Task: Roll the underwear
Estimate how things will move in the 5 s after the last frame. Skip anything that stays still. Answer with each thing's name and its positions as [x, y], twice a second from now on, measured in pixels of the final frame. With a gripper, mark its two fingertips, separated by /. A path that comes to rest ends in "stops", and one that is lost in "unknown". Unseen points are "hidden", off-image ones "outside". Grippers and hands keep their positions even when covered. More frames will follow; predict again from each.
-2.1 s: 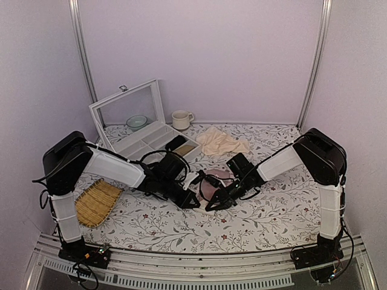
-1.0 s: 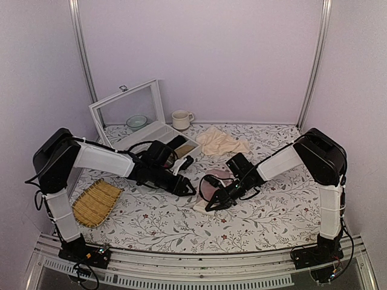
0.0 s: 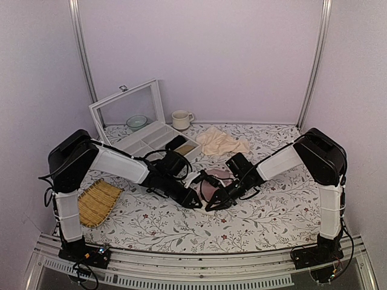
robot's right gripper: [208, 209]/[208, 210] [207, 208]/[209, 209] [215, 202]/[219, 201] [205, 205]/[211, 200] [203, 206]/[209, 198] [204, 213]/[209, 204] [202, 211]/[206, 205] [201, 212]/[205, 205] [201, 214]/[207, 207] [202, 212]/[207, 207] [204, 210]/[205, 209]

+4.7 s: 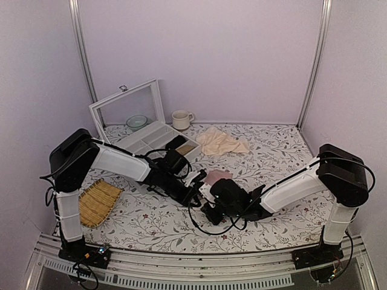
pink underwear: [213, 190] [214, 190] [217, 192] [224, 193] [229, 195] stops
robot's left gripper: [199, 206]/[199, 206] [190, 196]/[195, 197] [185, 189]/[190, 190] [185, 188]/[191, 189] [191, 185]/[195, 185] [208, 187]/[212, 187] [215, 192]/[218, 192] [221, 195]/[222, 195] stops
robot's right gripper: [203, 210]/[206, 208] [204, 210]/[205, 209] [207, 210]/[208, 209] [214, 210]/[215, 210] [218, 211]/[219, 210] [218, 211]/[219, 211] [218, 211]/[219, 211] [218, 211]/[219, 211] [222, 209]/[223, 209] stops

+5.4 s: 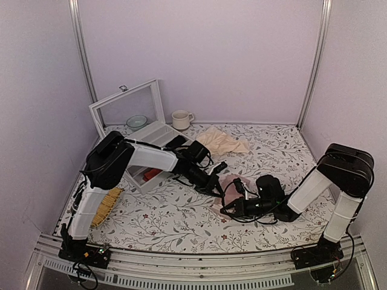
robot's left gripper: [222, 196]/[222, 196] [222, 196]/[222, 196] [209, 188]/[210, 187] [201, 181]/[202, 181] [199, 204]/[204, 206] [207, 205]/[211, 208] [210, 207]/[214, 209] [214, 209]/[214, 209] stops
robot's right gripper: [221, 212]/[222, 212] [222, 211]/[222, 212] [221, 213]/[221, 213] [218, 213]/[218, 214] [218, 213]/[219, 214] [218, 214]/[219, 214] [218, 213]/[219, 214] [218, 213]/[219, 214] [222, 209]/[226, 210] [239, 209]/[241, 209] [232, 216]/[238, 214]

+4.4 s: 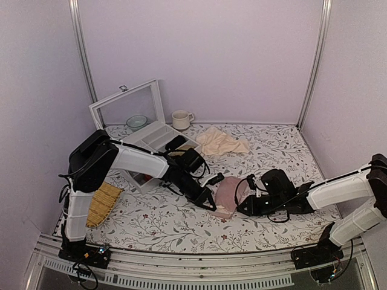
pink underwear: [230, 197] [230, 197] [230, 197] [230, 197] [230, 197] [231, 198] [232, 198] [236, 202] [242, 207] [242, 210] [233, 208]
robot's left gripper: [214, 209]/[214, 209] [214, 209]/[214, 209] [214, 209]/[214, 209] [214, 209]/[214, 209] [214, 209]/[214, 210] [213, 208]/[214, 208] [203, 191]/[205, 191] [209, 184]/[211, 184] [209, 184]/[211, 184] [219, 187]/[221, 187] [221, 201]/[222, 201]
robot's right gripper: [237, 209]/[240, 209] [233, 215]/[239, 214] [221, 205]/[230, 200] [216, 214]/[224, 208] [217, 215]/[221, 212] [218, 215]/[219, 214] [218, 215]/[219, 214] [222, 219]/[223, 218] [228, 223]/[229, 223] [228, 224]/[229, 224] [217, 222]/[218, 222]

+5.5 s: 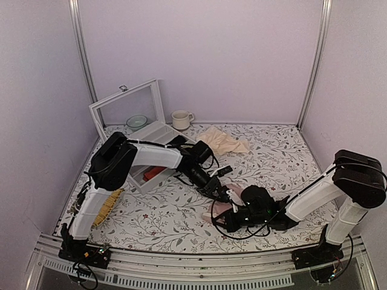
robot's left gripper: [224, 201]/[225, 201] [222, 202]/[223, 202] [222, 201]/[223, 201] [221, 201]/[222, 201] [220, 201]/[221, 201] [219, 201]/[219, 201] [217, 200]/[217, 200] [212, 197]/[214, 197] [197, 193]/[200, 193] [201, 203]/[206, 204] [199, 216]/[203, 217]
robot's right gripper: [214, 220]/[215, 220] [215, 220]/[216, 220] [219, 223]/[220, 222] [223, 223]/[224, 222] [217, 223]/[218, 224] [217, 224]/[218, 224] [216, 223]/[217, 224] stops

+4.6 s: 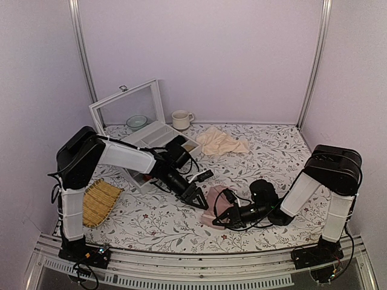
robot's left gripper: [203, 207]/[207, 208] [199, 217]/[203, 218] [203, 217]/[208, 218] [207, 218]/[208, 218] stops
robot's right gripper: [214, 225]/[215, 225] [214, 225]/[215, 225] [214, 225]/[215, 225] [214, 225]/[215, 225] [214, 225]/[215, 225] [219, 219]/[224, 219] [227, 214]/[234, 212] [213, 221]/[221, 212] [210, 228]/[217, 218] stops

